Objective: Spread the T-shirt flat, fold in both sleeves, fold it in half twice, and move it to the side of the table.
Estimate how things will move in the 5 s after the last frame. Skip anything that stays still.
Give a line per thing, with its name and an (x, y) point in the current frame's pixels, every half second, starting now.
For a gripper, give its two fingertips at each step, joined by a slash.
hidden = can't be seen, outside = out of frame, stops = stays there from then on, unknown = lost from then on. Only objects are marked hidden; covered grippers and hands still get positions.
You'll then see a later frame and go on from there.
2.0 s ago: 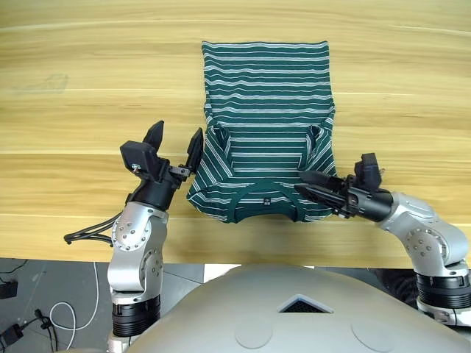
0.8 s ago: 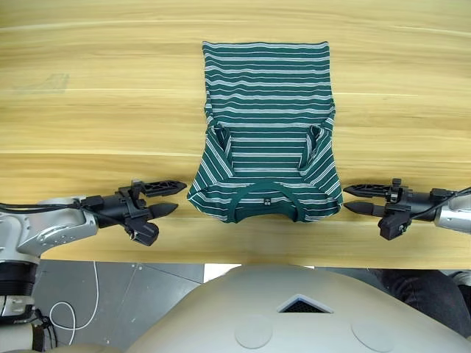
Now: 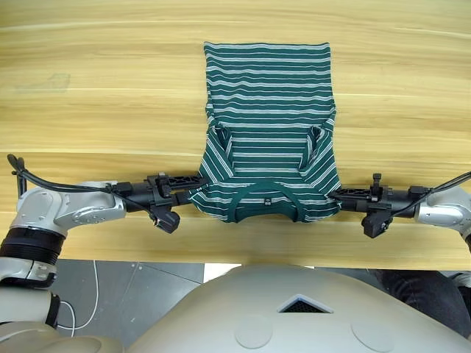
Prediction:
green striped T-shirt: (268, 132) (268, 132) (263, 135) (262, 158) (261, 181) (257, 175) (253, 152) (253, 145) (253, 140) stops
left gripper: (200, 196)/(208, 180) (205, 193)/(206, 191) (206, 204)/(208, 201) (193, 213)/(196, 209) (180, 223)/(185, 216) (176, 197)/(180, 191) (184, 147)/(185, 143) (182, 124)/(186, 124) (175, 110)/(184, 116) (149, 80)/(168, 91) (82, 18)/(126, 22)
right gripper: (330, 196)/(329, 193) (327, 200)/(326, 199) (323, 195)/(322, 193) (344, 198)/(343, 192) (365, 200)/(363, 191) (348, 174)/(347, 166) (322, 121)/(321, 123) (324, 100)/(318, 107) (329, 92)/(317, 103) (334, 77)/(314, 93) (323, 75)/(308, 84)

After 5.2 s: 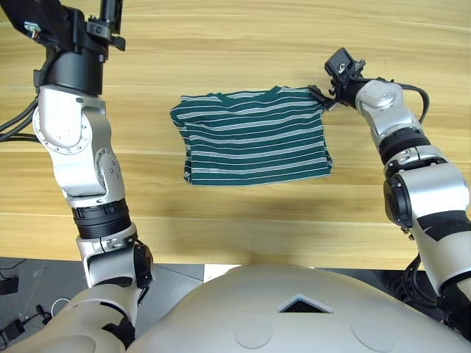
green striped T-shirt: (253, 137) (283, 130) (276, 139) (269, 147) (284, 140) (329, 132) (342, 134) (342, 135) (332, 138) (306, 144) (280, 151)
left gripper: (63, 0)/(118, 0) (88, 0)/(141, 0) (92, 0)/(147, 0) (96, 0)/(153, 0) (129, 0)/(188, 0) (148, 0)/(203, 0) (188, 5)/(226, 22) (266, 67)/(282, 91) (301, 107)/(307, 133) (258, 91)/(271, 119) (216, 75)/(236, 105)
right gripper: (315, 86)/(308, 88) (353, 96)/(347, 99) (311, 66)/(298, 86) (269, 36)/(249, 74) (273, 76)/(262, 94) (352, 83)/(340, 93) (400, 49)/(367, 62) outside outside outside (433, 11)/(383, 42)

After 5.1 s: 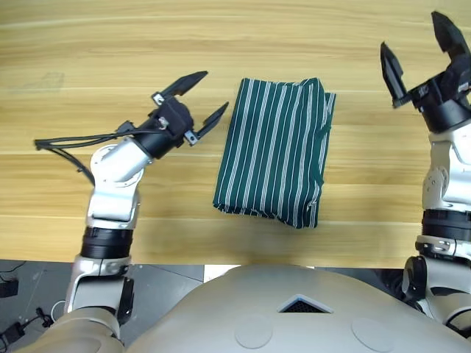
green striped T-shirt: (275, 152) (275, 152) (275, 152) (276, 152) (277, 152) (277, 151) (270, 154) (260, 166) (256, 175) (257, 168) (258, 157)
left gripper: (208, 72)/(229, 102) (208, 148)/(216, 145) (215, 190)/(214, 168) (222, 197)/(223, 177) (225, 196)/(226, 186) (226, 193)/(228, 189) (220, 198)/(221, 194) (209, 218)/(210, 214) (204, 227)/(205, 221) (208, 197)/(208, 190) (204, 157)/(204, 151)
right gripper: (433, 11)/(383, 42) (361, 139)/(342, 131) (317, 214)/(317, 182) (311, 217)/(309, 187) (308, 211)/(306, 196) (307, 204)/(306, 199) (309, 203)/(308, 200) (316, 203)/(315, 200) (319, 193)/(318, 189) (313, 174)/(312, 169) (316, 127)/(315, 131)

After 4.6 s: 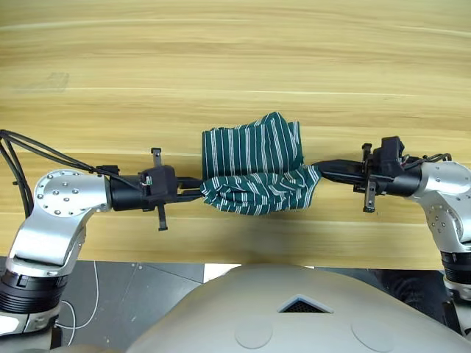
green striped T-shirt: (257, 167) (258, 156) (260, 151) (263, 145) (263, 144) (263, 144) (268, 138) (323, 128) (400, 127) (417, 131) (427, 134)
left gripper: (208, 191)/(209, 184) (205, 156)/(205, 150) (213, 147)/(213, 142) (210, 131)/(216, 129) (184, 109)/(211, 119) (106, 58)/(162, 68) (57, 27)/(126, 27) (73, 35)/(140, 37) (76, 43)/(144, 46) (93, 36)/(163, 42) (104, 32)/(174, 40)
right gripper: (312, 170)/(311, 165) (315, 126)/(315, 131) (312, 116)/(311, 121) (320, 96)/(310, 107) (343, 73)/(312, 96) (317, 68)/(282, 111) (246, 87)/(240, 138) (306, 88)/(293, 123) (409, 74)/(377, 86) (448, 28)/(404, 32) (470, 0)/(419, 0)

